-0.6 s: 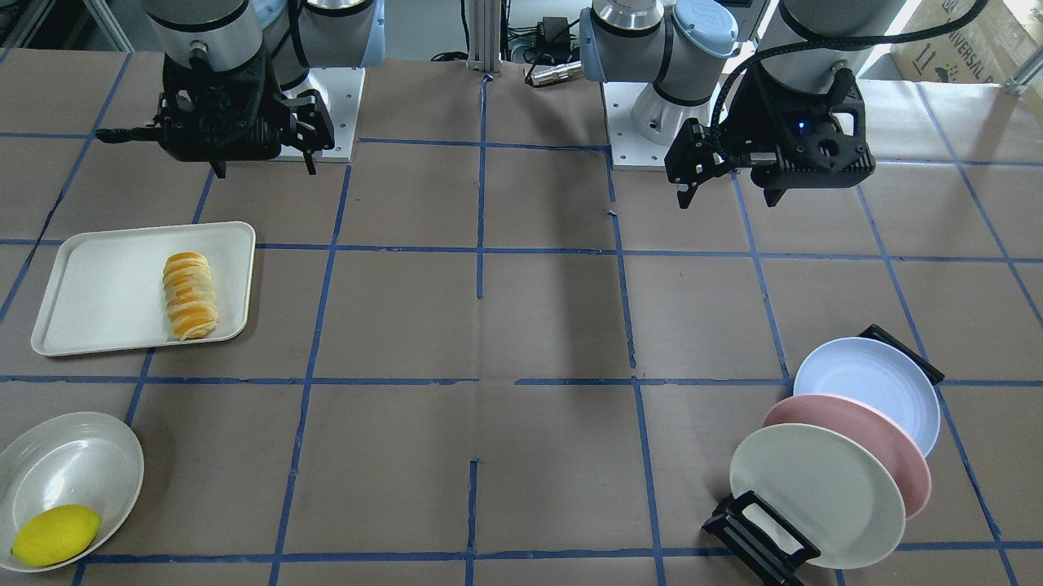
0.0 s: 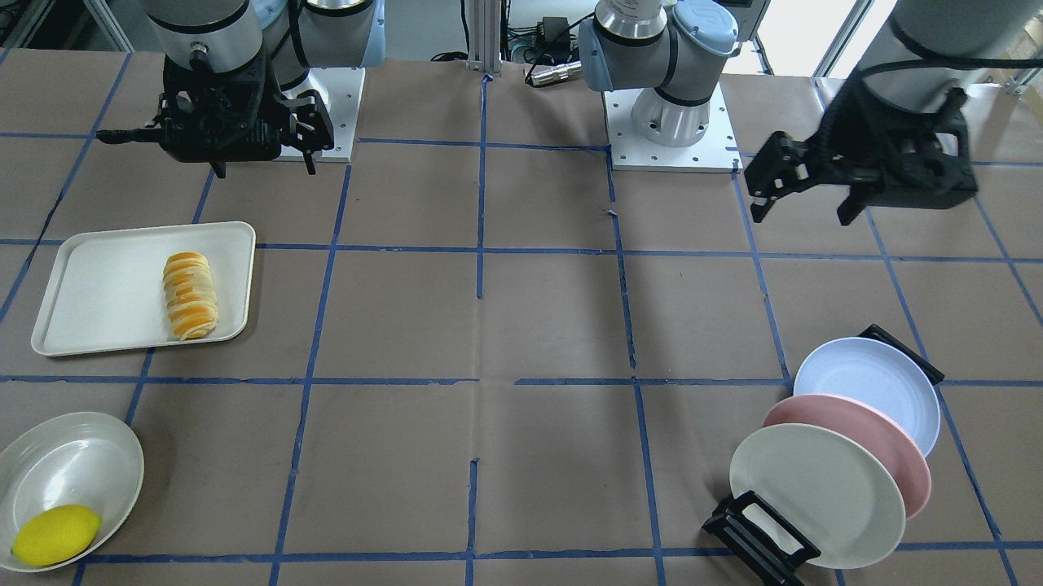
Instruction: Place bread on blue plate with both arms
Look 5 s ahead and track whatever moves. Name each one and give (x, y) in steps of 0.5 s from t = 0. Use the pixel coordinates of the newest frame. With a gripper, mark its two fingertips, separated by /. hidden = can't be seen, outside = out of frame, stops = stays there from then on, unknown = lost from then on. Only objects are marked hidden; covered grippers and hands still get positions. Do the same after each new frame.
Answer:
blue plate: (867, 399) (867, 399) (867, 399) (867, 399) (867, 399) (867, 399) (874, 394) (884, 386) (895, 378) (887, 341) (864, 280)
robot's left gripper: (832, 220)/(753, 217) (948, 249)/(879, 242) (1025, 301)/(965, 295) (1009, 373)/(959, 363) (965, 415)/(925, 404) (933, 420)/(898, 410) (911, 415)/(895, 410) (925, 411)/(919, 410) (941, 399)/(937, 398) (986, 354)/(980, 352) (942, 281)/(936, 280)
robot's right gripper: (311, 173)/(229, 176) (311, 174)/(229, 177) (311, 174)/(229, 177) (311, 174)/(229, 177) (310, 174)/(229, 177) (310, 173)/(229, 176) (310, 174)/(229, 176) (310, 173)/(229, 176) (310, 173)/(228, 176) (303, 160)/(221, 167) (260, 194)/(184, 209)

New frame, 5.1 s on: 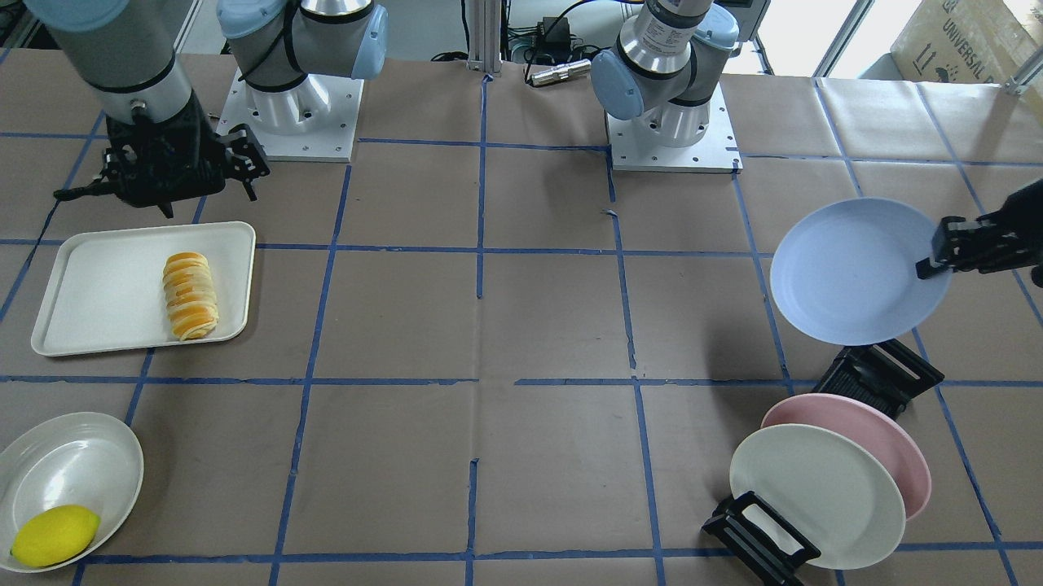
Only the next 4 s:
blue plate: (860, 272) (705, 291) (563, 320) (497, 350) (482, 357) (476, 363) stops
striped bread roll: (191, 295) (191, 295) (191, 295) (208, 299) (246, 307) (339, 335) (425, 361) (465, 372) (471, 376)
robot's left gripper: (922, 275)/(916, 274) (761, 271)/(754, 270) (620, 330)/(614, 329) (545, 361)/(539, 359) (535, 364)/(530, 362) (541, 370)/(518, 366) (631, 354)/(569, 347) (730, 277)/(658, 274) (760, 221)/(682, 220)
robot's right gripper: (252, 200)/(177, 215) (225, 246)/(160, 264) (225, 278)/(168, 300) (218, 286)/(178, 301) (238, 304)/(232, 306) (328, 317)/(322, 319) (437, 362)/(431, 364) (464, 358)/(440, 365) (450, 360)/(384, 373)

